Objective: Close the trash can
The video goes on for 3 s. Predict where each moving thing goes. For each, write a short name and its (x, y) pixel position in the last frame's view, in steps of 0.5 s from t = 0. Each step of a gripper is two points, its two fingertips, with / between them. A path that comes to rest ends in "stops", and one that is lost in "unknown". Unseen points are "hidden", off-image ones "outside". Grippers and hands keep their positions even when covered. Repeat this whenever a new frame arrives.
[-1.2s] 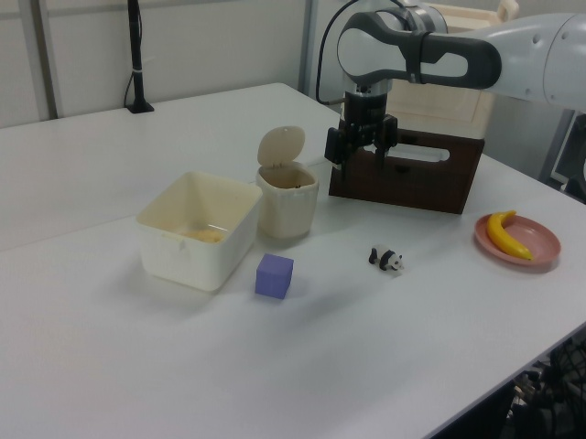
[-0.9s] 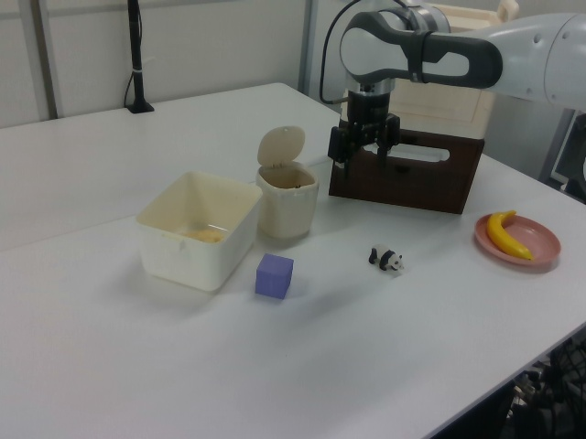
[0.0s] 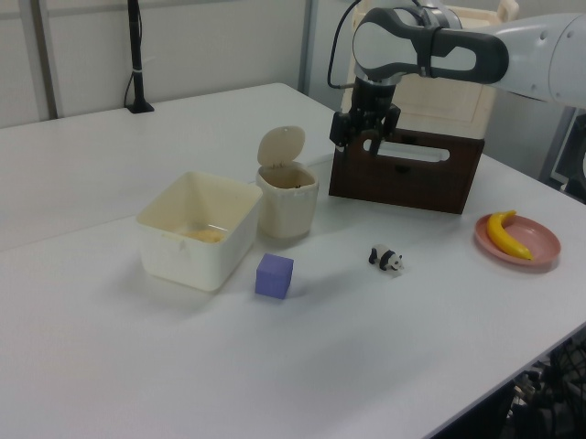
cream trash can lid: (281, 147) (281, 147) (281, 147) (282, 148) (285, 164) (286, 174) (287, 175)
gripper: (373, 154)/(342, 161) (333, 129)/(331, 130) (310, 109)/(310, 109) (285, 122)/(284, 122) (286, 157)/(286, 157) (285, 178)/(284, 178) (288, 171)/(287, 171)

